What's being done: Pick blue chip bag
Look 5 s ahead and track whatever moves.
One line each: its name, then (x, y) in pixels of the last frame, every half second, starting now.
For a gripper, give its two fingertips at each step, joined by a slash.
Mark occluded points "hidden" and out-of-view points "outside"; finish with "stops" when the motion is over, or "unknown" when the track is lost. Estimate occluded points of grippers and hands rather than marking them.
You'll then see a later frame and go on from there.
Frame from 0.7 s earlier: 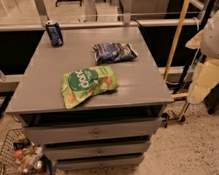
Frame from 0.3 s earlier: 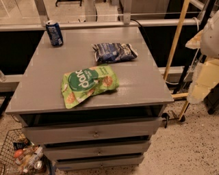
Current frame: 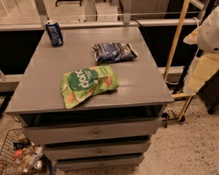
robot gripper: (187, 93)/(184, 41) (177, 81)/(182, 36) (172, 77)/(180, 35) (164, 67)/(171, 26) (156, 61)/(163, 24) (147, 58)/(157, 24) (138, 54)/(150, 24) (134, 56)/(145, 29) (130, 58)/(141, 34) (126, 60)/(136, 38) (123, 60)/(131, 41)

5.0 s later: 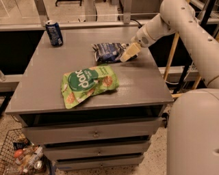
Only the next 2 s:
blue chip bag: (114, 52) (113, 51) (112, 50) (114, 43) (116, 35)
robot gripper: (123, 60)/(131, 41) (122, 55)/(127, 43) (122, 49)/(123, 45) (125, 39)/(126, 35) (128, 28)/(129, 24)

